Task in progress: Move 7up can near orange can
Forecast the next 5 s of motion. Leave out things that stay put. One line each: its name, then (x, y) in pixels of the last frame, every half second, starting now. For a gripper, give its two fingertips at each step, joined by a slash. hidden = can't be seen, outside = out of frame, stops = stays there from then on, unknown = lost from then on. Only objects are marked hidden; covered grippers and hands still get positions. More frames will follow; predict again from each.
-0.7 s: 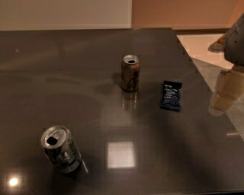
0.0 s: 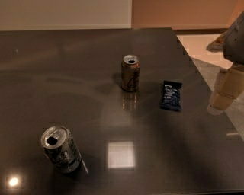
silver and green 7up can: (61, 150) (61, 150) (61, 150) (61, 150) (61, 150) (61, 150) (61, 151) (62, 152) (80, 138) (104, 119) (126, 105)
robot gripper with tan fingers: (213, 112)/(207, 49) (192, 113)/(185, 50) (162, 125)/(153, 59) (128, 144)/(117, 72) (93, 163)/(80, 85) (72, 187)/(52, 106) (57, 186)/(42, 124) (50, 176)/(41, 134) (70, 155)/(64, 120) (95, 128)/(93, 101) (115, 110)/(117, 88)

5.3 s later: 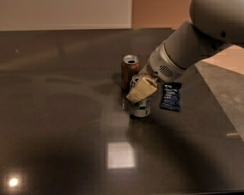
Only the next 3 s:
silver and green 7up can: (140, 96) (145, 90) (150, 84) (147, 84) (143, 83) stops
robot gripper with tan fingers: (129, 98)/(133, 80) (134, 91)/(140, 75) (139, 84)/(146, 71) (135, 83)/(142, 70) (131, 83)/(138, 70) (129, 88)/(139, 68) (127, 94)/(141, 67)

